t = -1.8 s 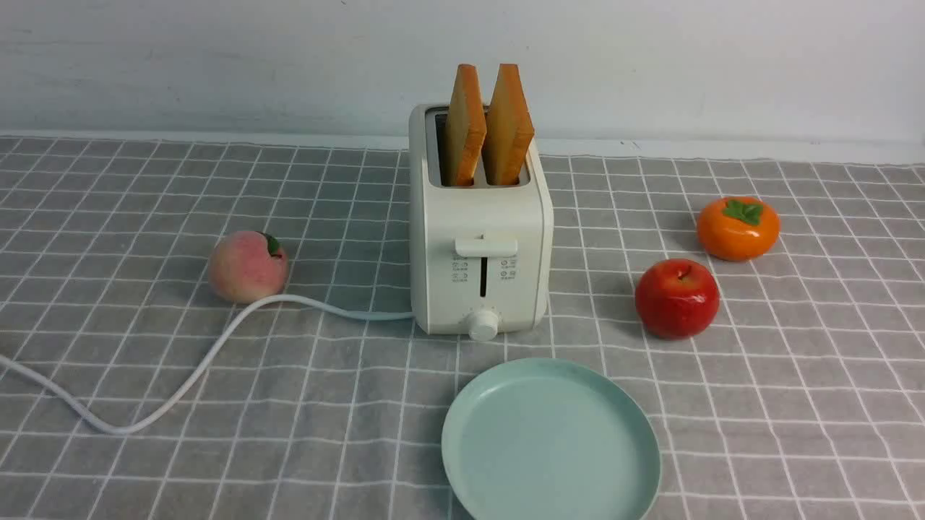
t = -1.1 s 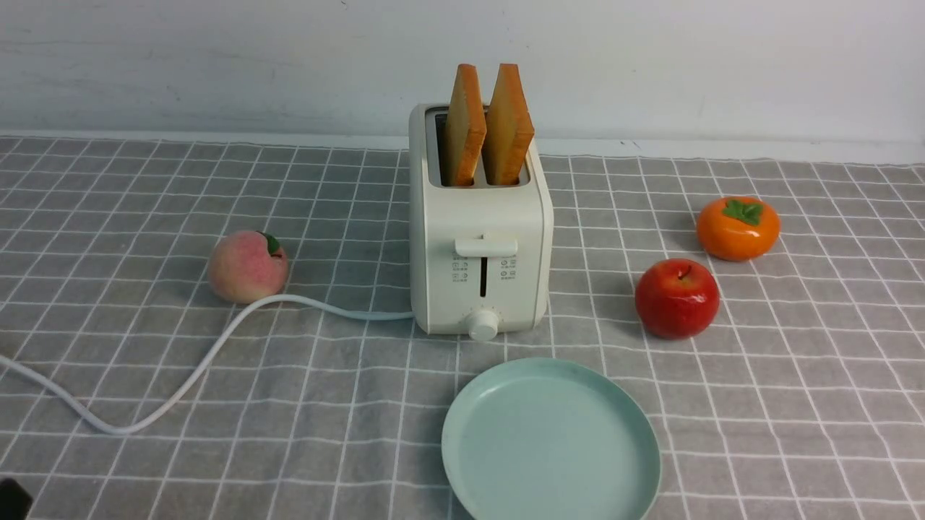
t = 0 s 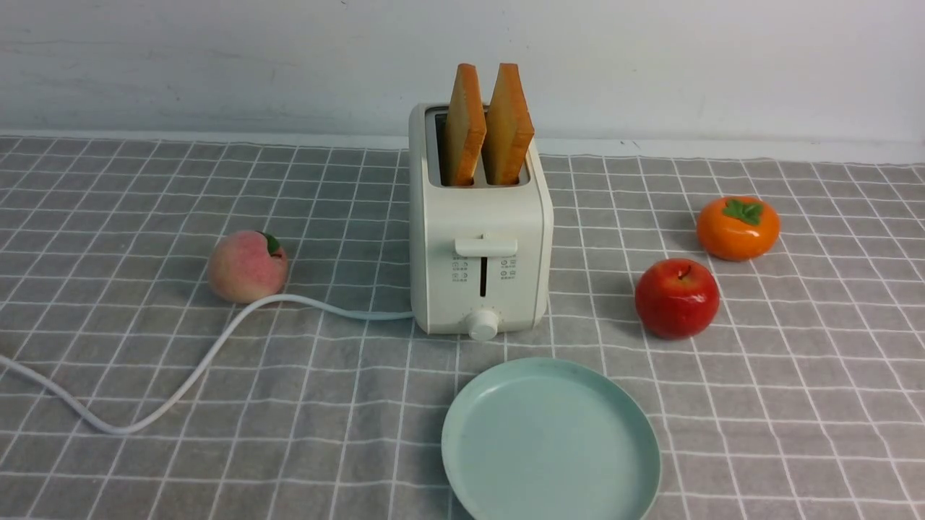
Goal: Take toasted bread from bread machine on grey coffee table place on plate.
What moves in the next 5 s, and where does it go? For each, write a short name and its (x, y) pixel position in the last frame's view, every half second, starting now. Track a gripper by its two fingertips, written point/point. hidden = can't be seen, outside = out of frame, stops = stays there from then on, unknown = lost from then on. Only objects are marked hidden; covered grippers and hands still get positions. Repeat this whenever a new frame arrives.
toasted bread slice: (507, 131) (507, 131) (507, 131) (507, 131) (507, 131) (507, 126) (507, 116) (588, 18) (570, 187) (542, 380) (554, 432)
robot's left gripper: outside outside outside (31, 467)/(75, 453) (176, 465)/(214, 458) (230, 379)/(268, 370) (228, 391)/(268, 382) (233, 411)/(273, 401) (243, 414)/(282, 403) (242, 420)/(281, 409) (252, 311)/(289, 301)
robot's right gripper: outside outside (788, 367)/(805, 354) (662, 396)/(676, 373) (589, 247)/(613, 246) (514, 87)/(561, 91) (499, 129)/(529, 129) outside (647, 328)/(656, 329) (555, 334)/(574, 348) (721, 164)/(740, 200)

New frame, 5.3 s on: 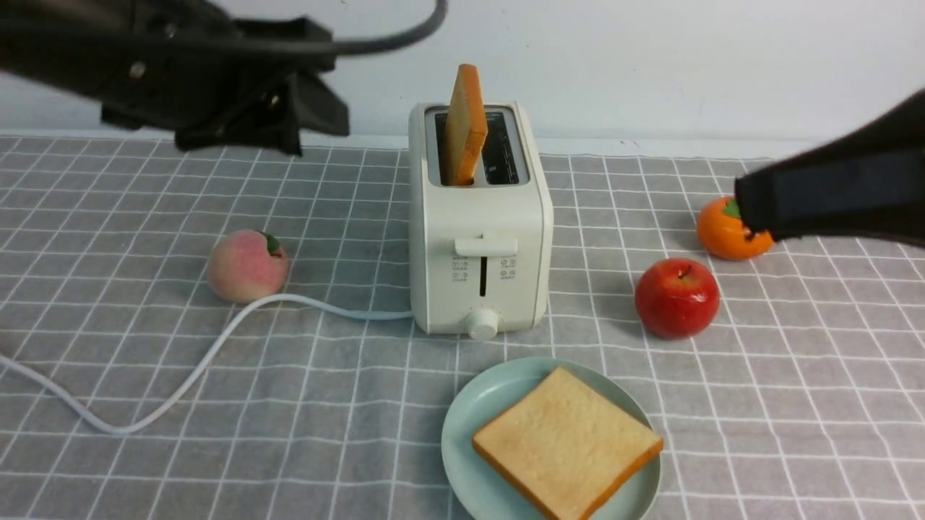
toasted bread slice: (464, 131) (464, 131) (454, 139) (426, 115) (398, 82) (572, 409) (552, 410) (522, 432) stops
robot's left gripper: (304, 137)/(351, 124) (439, 106)/(507, 109) (424, 141)/(472, 150) (365, 18)/(380, 20) outside (548, 400)/(562, 397) (498, 388)/(531, 385) (354, 386)/(440, 393) (276, 466)/(290, 469) outside outside
robot's right gripper: (747, 202)/(765, 208) (785, 331)/(821, 318) (749, 366)/(789, 352) (744, 358)/(786, 339) (745, 366)/(793, 347) (739, 356)/(787, 340) (742, 378)/(782, 363) (727, 291)/(748, 293) (766, 434)/(783, 425) outside outside

